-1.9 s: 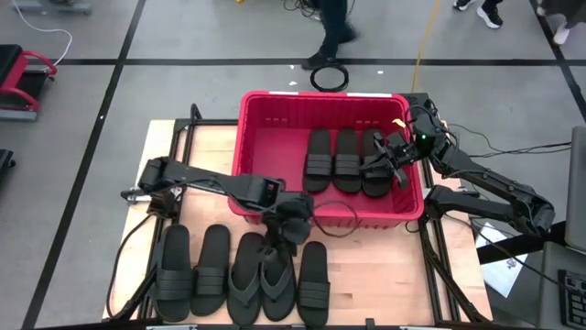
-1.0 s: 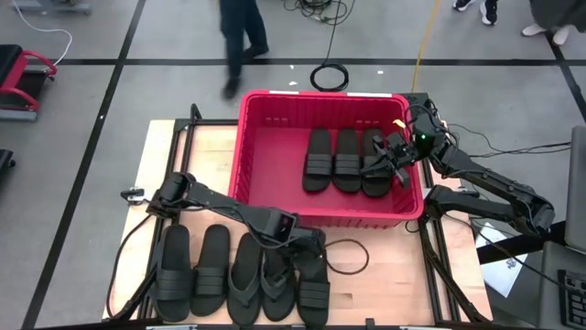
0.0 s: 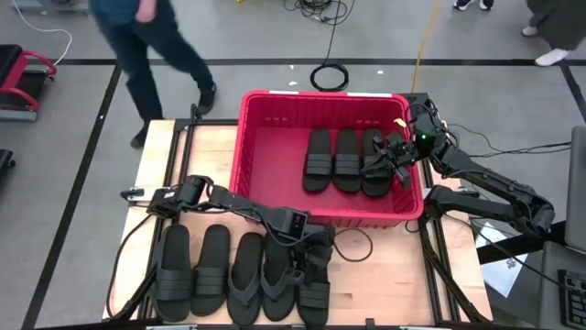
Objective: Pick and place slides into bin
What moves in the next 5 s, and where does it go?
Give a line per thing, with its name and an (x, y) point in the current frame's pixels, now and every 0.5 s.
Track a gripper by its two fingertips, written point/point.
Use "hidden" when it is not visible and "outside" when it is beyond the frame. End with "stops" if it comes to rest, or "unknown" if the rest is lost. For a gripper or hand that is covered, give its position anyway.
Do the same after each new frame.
black slide sandal: (313, 284) (313, 284) (314, 282) (304, 288) (286, 237) (269, 187) (256, 143) (268, 131) (285, 149) (288, 156) (289, 159)
robot's left gripper: (315, 276)/(308, 287) (312, 283)/(306, 294) (307, 300)/(306, 301) (292, 302)/(292, 302) (281, 250)/(281, 250) (271, 207)/(271, 208) (245, 152)/(245, 152) (262, 148)/(262, 148) (278, 161)/(278, 161) (279, 167)/(279, 167) (280, 169)/(280, 169)
robot's right gripper: (362, 171)/(362, 171) (362, 171)/(362, 171) (362, 170)/(362, 170) (362, 170)/(362, 170) (362, 170)/(362, 170) (361, 167)/(361, 167) (355, 153)/(355, 153) (355, 145)/(355, 145) stops

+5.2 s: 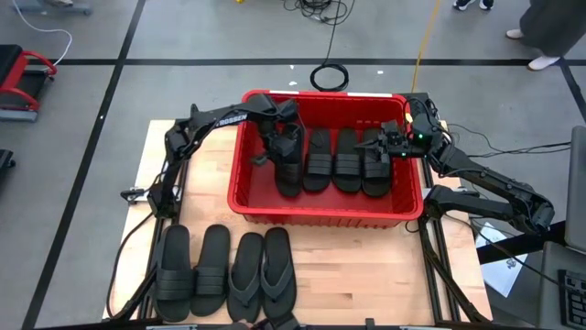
robot's left gripper: (281, 170)/(281, 170) (279, 170)/(279, 170) (282, 167)/(282, 167) (286, 160)/(285, 162) (285, 159)/(283, 161) (283, 159)/(283, 159) (283, 155)/(281, 159) (279, 151)/(276, 156) (273, 147)/(270, 153) (292, 128)/(290, 136) (291, 140)/(289, 152)

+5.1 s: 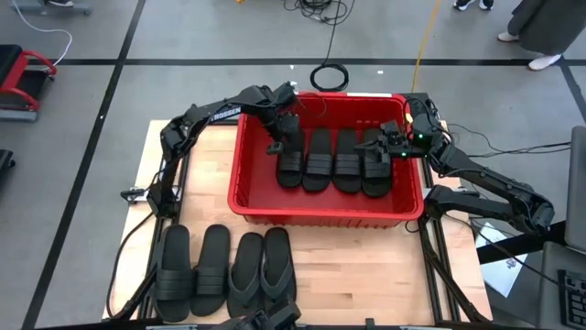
robot's left gripper: (291, 144)/(288, 155) (288, 151)/(285, 161) (284, 159)/(284, 160) (285, 159)/(285, 159) (285, 155)/(284, 162) (283, 141)/(281, 152) (293, 106)/(292, 111) (286, 143)/(286, 143) (267, 183)/(267, 183) (258, 155)/(258, 155) (247, 136)/(247, 136)
robot's right gripper: (355, 147)/(355, 147) (355, 148)/(355, 148) (355, 147)/(355, 147) (355, 147)/(355, 147) (355, 147)/(355, 147) (355, 149)/(355, 149) (355, 149)/(355, 149) (355, 138)/(355, 138) (357, 137)/(357, 137) (361, 135)/(361, 135) (361, 153)/(361, 153)

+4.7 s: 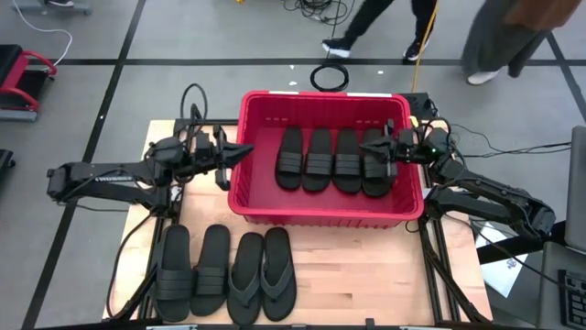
black flip-flop with grey straps: (278, 274) (278, 274) (278, 274) (278, 274) (278, 274) (278, 274) (278, 274) (278, 274) (279, 274) (285, 274) (297, 261)
robot's left gripper: (254, 148)/(254, 148) (242, 130)/(242, 130) stops
robot's right gripper: (361, 144)/(361, 144) (363, 160)/(363, 160) (348, 177)/(348, 177) (319, 236)/(311, 224) (300, 240)/(292, 227) (307, 262)/(297, 253) (293, 275)/(283, 267) (290, 279)/(282, 271) (288, 281)/(280, 273) (283, 276)/(283, 275) (291, 247)/(291, 247)

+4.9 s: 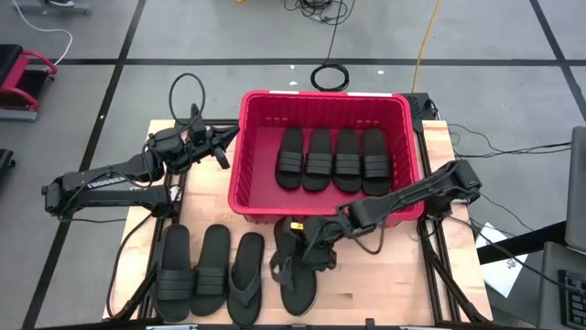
black flip-flop with grey straps: (296, 267) (301, 236) (316, 175) (353, 159) (367, 161) (372, 162) (371, 164) (374, 165) stops
robot's right gripper: (289, 255)/(288, 255) (300, 221)/(300, 221) (325, 158)/(325, 158) (358, 145)/(358, 145) (366, 154)/(366, 154) (375, 154)/(375, 154) (375, 147)/(373, 143) (383, 165)/(381, 162) (386, 169)/(382, 158) (357, 152)/(356, 142) (342, 134)/(343, 131)

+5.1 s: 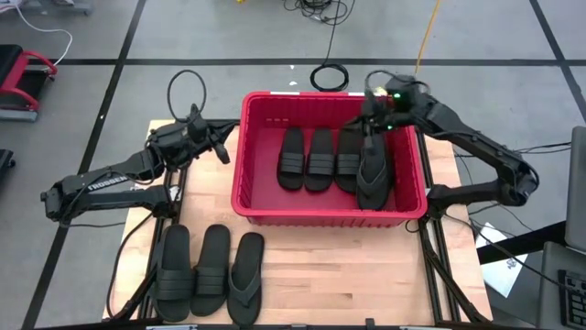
black flip-flop with grey straps: (245, 279) (245, 279) (245, 279) (245, 279) (245, 279) (245, 279) (245, 279) (245, 279) (245, 279) (247, 281) (255, 290)
robot's left gripper: (235, 123)/(236, 124) (227, 129)/(227, 131) (230, 157)/(230, 158) (245, 163)/(245, 163) (251, 243)/(251, 243) (240, 276)/(240, 277) (249, 280)/(252, 286) (255, 271)/(262, 280) (250, 273)/(258, 283) (252, 287)/(259, 298) (259, 310)/(259, 311)
robot's right gripper: (341, 127)/(341, 127) (370, 137)/(370, 137) (395, 145)/(395, 145) (398, 146)/(398, 146) (401, 168)/(401, 168) (401, 169)/(401, 169) (401, 171)/(401, 171) (407, 185)/(407, 185) stops

